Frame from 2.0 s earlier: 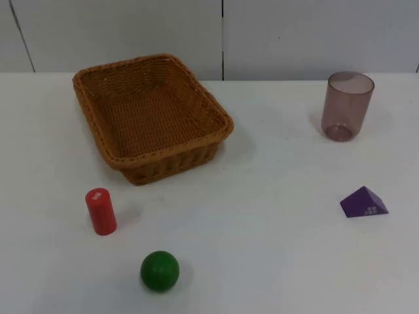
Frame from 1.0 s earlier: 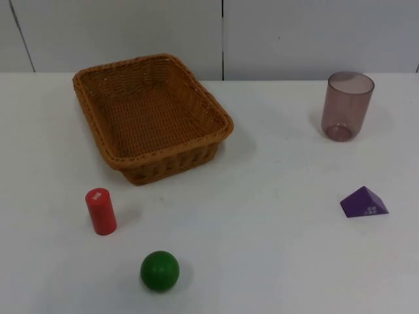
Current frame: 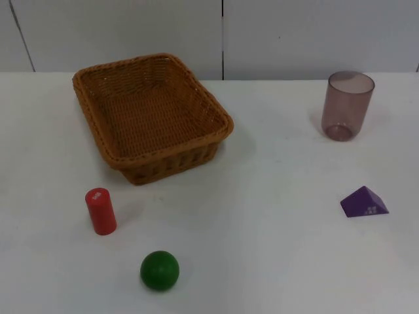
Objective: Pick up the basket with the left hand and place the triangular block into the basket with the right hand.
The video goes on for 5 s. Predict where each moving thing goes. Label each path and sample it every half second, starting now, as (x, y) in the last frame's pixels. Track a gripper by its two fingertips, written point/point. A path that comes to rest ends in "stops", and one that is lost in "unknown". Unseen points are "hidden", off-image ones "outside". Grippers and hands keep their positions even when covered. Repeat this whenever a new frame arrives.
brown wicker basket: (153, 118) (153, 118) (153, 118) (153, 118) (153, 118) (163, 121) (165, 130) (179, 74) (185, 67) (189, 70) (196, 74)
robot's left gripper: outside outside/(30, 26) (25, 83)/(82, 67) (77, 111)/(126, 95) (95, 142)/(140, 124) (115, 133)/(122, 130) (114, 140)/(121, 137) (126, 80)/(132, 76) (108, 87)/(116, 82) (97, 71)/(105, 66) (137, 79)/(146, 75)

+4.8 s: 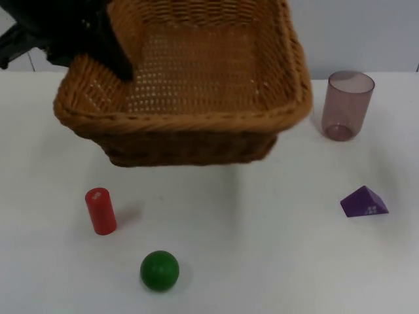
brown wicker basket: (191, 73) (203, 77) (206, 76) (206, 75) (206, 74) (206, 73) (206, 73) (206, 72) stops
purple triangular block: (364, 203) (364, 203) (364, 203) (364, 203) (364, 203) (362, 202) (369, 208) (394, 155) (415, 5) hidden (250, 24)
robot's left gripper: (125, 77)/(133, 72) (136, 80)/(145, 76) (137, 77)/(145, 73) (137, 76)/(145, 72) (137, 76)/(145, 72) (137, 74)/(145, 70) (137, 74)/(145, 70) (137, 74)/(145, 70) stops
robot's right gripper: outside (407, 233)/outside (375, 208)/(386, 171) (373, 222)/(380, 188) (370, 222)/(377, 191) (372, 218)/(375, 204) (371, 216)/(380, 209) (392, 171)/(411, 168) (418, 19)/outside outside (243, 27)/(262, 21)

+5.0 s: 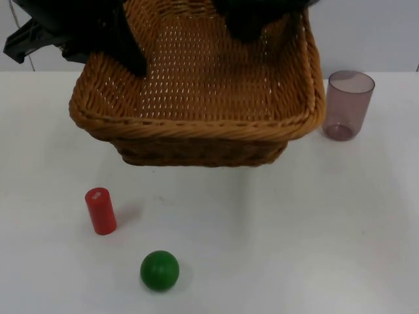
brown wicker basket: (206, 69) (205, 76) (205, 80) (211, 80) (220, 93) (230, 115) (240, 137) (242, 147) (239, 150) (237, 154) (236, 155)
purple triangular block: (250, 24) (246, 47) (245, 55) (250, 54) (255, 67) (258, 91) (261, 114) (260, 126) (256, 131) (252, 135) (251, 137)
robot's left gripper: (137, 70)/(145, 66) (137, 72)/(145, 69) (139, 80)/(147, 76) (139, 77)/(147, 74) (163, 102)/(170, 98) (179, 126)/(186, 123) (178, 149)/(184, 145) (184, 145)/(190, 142) (192, 167)/(197, 164) (183, 166)/(189, 163) (164, 164)/(210, 144)
robot's right gripper: (243, 27)/(262, 21) (239, 41)/(263, 32) (228, 19)/outside outside outside outside outside outside outside outside outside

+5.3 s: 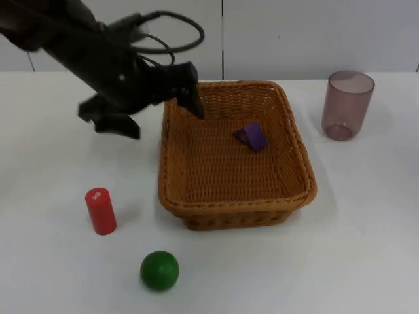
robot's left gripper: (149, 133)/(198, 115) (106, 38)/(165, 27) outside outside outside outside stops

